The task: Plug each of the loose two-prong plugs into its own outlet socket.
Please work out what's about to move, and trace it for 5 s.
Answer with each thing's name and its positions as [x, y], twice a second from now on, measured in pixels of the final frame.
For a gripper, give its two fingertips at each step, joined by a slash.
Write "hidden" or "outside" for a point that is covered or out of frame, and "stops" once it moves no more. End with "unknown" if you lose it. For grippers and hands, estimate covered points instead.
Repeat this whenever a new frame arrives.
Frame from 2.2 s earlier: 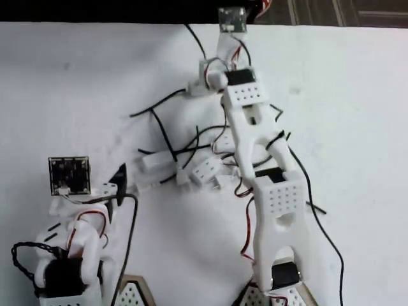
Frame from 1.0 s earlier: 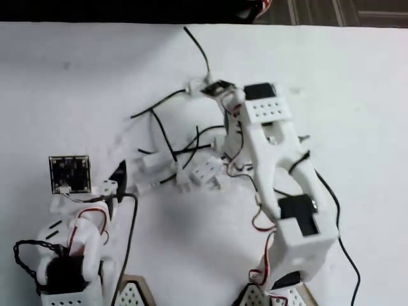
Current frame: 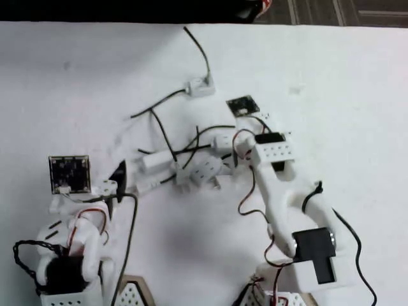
white two-prong plug with black cord: [241, 170] hidden hidden [241, 170] [241, 170] [241, 170] [241, 170] [241, 171] [242, 172] [248, 175] [262, 181]
right gripper: [235, 159]/[244, 156] [238, 162]/[245, 156] [241, 168]/[246, 160] [245, 187]/[248, 179] [249, 180]/[256, 173] [252, 173]/[265, 167] [256, 165]/[273, 161] [247, 164]/[267, 163] [238, 164]/[262, 165] [238, 165]/[262, 167] [253, 170]/[269, 170]

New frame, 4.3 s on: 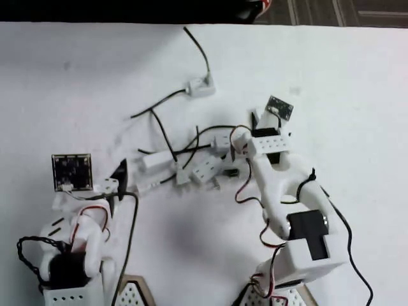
white two-prong plug with black cord: [242, 172] [256, 178] [270, 184] [267, 198] [265, 201] [264, 201] [262, 202] [263, 203] [259, 205] stops
right gripper: [232, 163]/[259, 166] [247, 168]/[266, 169] [262, 172]/[274, 171] [258, 188]/[271, 185] [256, 203]/[271, 197] [255, 207]/[270, 200] [252, 203]/[268, 197] [254, 202]/[269, 197] [251, 208]/[266, 202] [247, 210]/[263, 203] [248, 210]/[263, 203]

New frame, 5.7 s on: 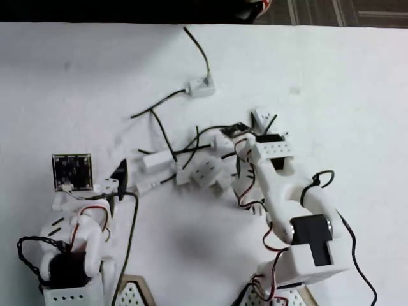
white two-prong plug with black cord: [256, 202] [260, 201] [268, 198] [271, 197] [271, 198] [271, 199] [260, 196] [242, 190] [228, 185] hidden hidden
right gripper: [247, 208]/[263, 201] [250, 203]/[267, 198] [258, 199]/[274, 193] [261, 198]/[277, 192] [262, 200]/[277, 193] [262, 201]/[277, 195] [252, 197]/[266, 192] [234, 190]/[247, 185] [220, 186]/[233, 180] [218, 192]/[233, 183] [217, 194]/[233, 185]

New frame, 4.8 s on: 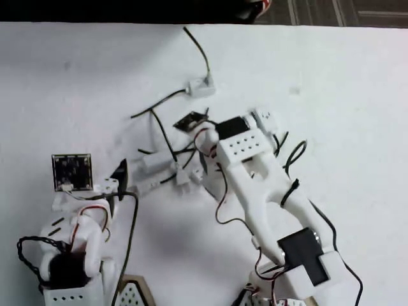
white two-prong plug with black cord: hidden hidden hidden [231, 185] [236, 181] [246, 174] [270, 160] [287, 162] stops
left gripper: [126, 159]/[82, 163] [126, 159]/[82, 163] [126, 159]/[82, 163] [127, 159]/[84, 162] [130, 159]/[90, 158] [138, 162]/[102, 153] [169, 175]/[143, 148] [199, 185]/[187, 151] [207, 180]/[196, 156] [203, 182]/[193, 161] [192, 194]/[181, 171]
right gripper: [217, 195]/[233, 185] [218, 193]/[233, 184] [220, 191]/[234, 183] [224, 188]/[237, 181] [231, 184]/[243, 178] [242, 178]/[253, 173] [263, 166]/[276, 162] [279, 164]/[293, 165] stops

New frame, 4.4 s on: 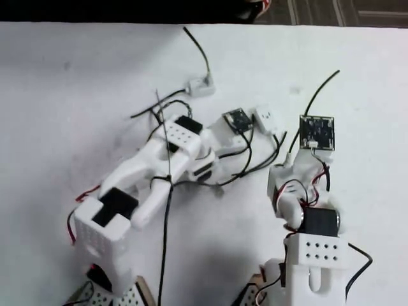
white two-prong plug with black cord: [287, 163] [285, 164] [283, 165] [282, 166] [237, 178] [199, 195] [182, 203] [173, 209] [171, 215] [166, 211] [160, 211]
left gripper: [205, 179]/[196, 159] [194, 191]/[184, 169] [183, 203]/[171, 178] [172, 215]/[159, 188] [162, 189]/[137, 167] [159, 172]/[123, 156] [160, 172]/[119, 159] [159, 177]/[119, 164] [163, 194]/[132, 169] [122, 176]/[82, 172] [106, 171]/[64, 173]
right gripper: [279, 165]/[293, 166] [278, 166]/[292, 166] [276, 167]/[290, 167] [274, 168]/[288, 168] [230, 181]/[243, 176] [192, 197]/[205, 191] [175, 204]/[189, 198] [165, 210]/[179, 204] [165, 216]/[178, 210] [157, 210]/[172, 206] [151, 210]/[166, 206]

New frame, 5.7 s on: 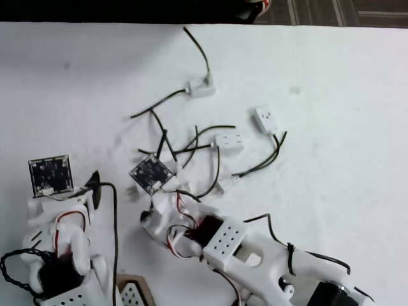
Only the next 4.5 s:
white two-prong plug with black cord: [152, 212] [154, 210] [154, 211] [154, 215] [152, 212] [159, 218] [163, 219] [168, 220] stops
white outlet socket with black cord: [181, 204] [181, 204] [178, 203] [173, 201] [169, 202] [178, 208] [180, 207] [182, 206] stops
left gripper: [98, 170]/[56, 173] [98, 171]/[57, 174] [99, 172]/[57, 174] [99, 172]/[57, 174] [99, 172]/[57, 174] [113, 171]/[71, 170] [122, 174]/[80, 167] [130, 176]/[89, 164] [131, 177]/[90, 164] [128, 177]/[87, 166]
right gripper: [143, 213]/[158, 207] [145, 211]/[160, 205] [146, 211]/[161, 206] [145, 215]/[160, 210] [142, 214]/[157, 208] [149, 219]/[164, 214] [153, 219]/[169, 215] [158, 220]/[174, 216] stops

